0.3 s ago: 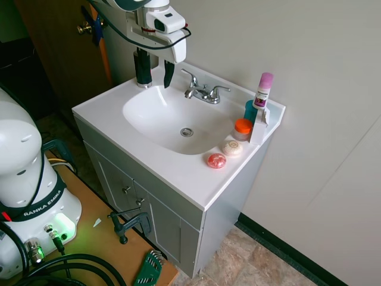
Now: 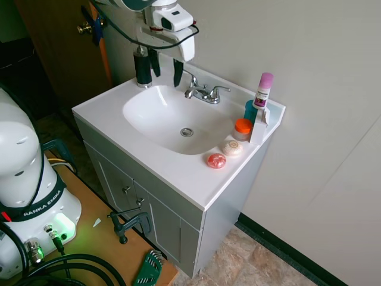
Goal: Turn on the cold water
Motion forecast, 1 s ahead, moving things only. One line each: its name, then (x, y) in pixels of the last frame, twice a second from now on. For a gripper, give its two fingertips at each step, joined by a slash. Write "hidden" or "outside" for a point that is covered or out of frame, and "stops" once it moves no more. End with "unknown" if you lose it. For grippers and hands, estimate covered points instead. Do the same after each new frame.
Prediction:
robot gripper: (176, 86)/(158, 76) (228, 79)/(212, 73) (241, 87)/(227, 82)

